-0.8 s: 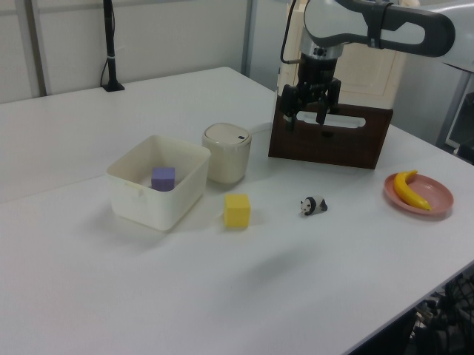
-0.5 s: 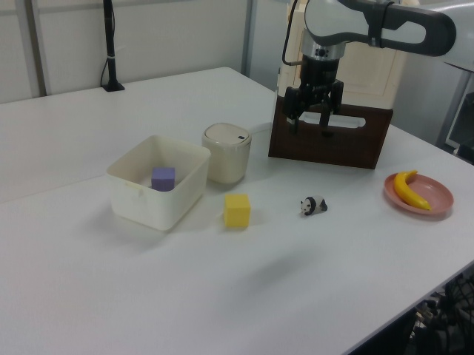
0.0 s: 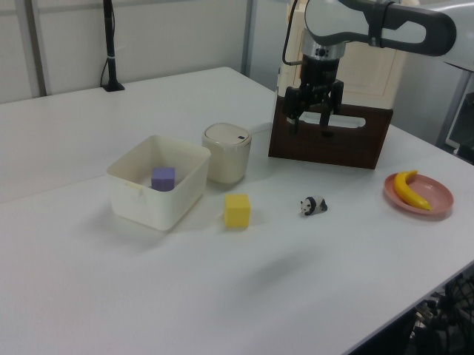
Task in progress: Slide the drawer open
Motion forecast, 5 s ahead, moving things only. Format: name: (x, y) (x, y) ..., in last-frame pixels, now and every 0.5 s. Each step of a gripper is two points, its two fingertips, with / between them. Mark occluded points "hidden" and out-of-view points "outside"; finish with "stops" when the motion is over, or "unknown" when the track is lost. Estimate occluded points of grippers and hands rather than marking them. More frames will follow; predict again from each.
gripper: (323, 125)/(294, 132) (324, 124)/(297, 133) (335, 123)/(318, 134) (336, 122)/(326, 137) (335, 109)/(330, 130) (331, 113)/(327, 134) (331, 114)/(329, 131) (334, 111)/(331, 133) (335, 112)/(332, 133) (335, 116)/(333, 137) (334, 123)/(333, 131)

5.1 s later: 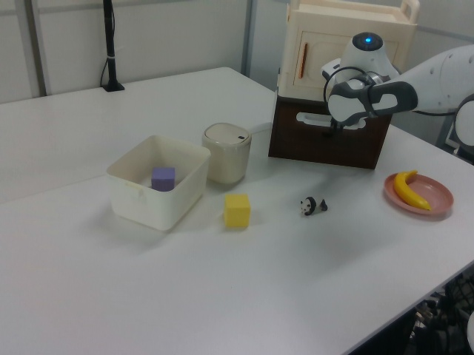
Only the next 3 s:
dark brown drawer with white handle: (332, 119) (332, 119) (331, 122) (329, 129) (328, 132) stops
gripper: (333, 123)/(333, 130) (333, 124)/(333, 128) (333, 127)/(333, 131) (329, 142)/(329, 146) (326, 145)/(326, 150) (329, 135)/(329, 155) (327, 130)/(319, 150)

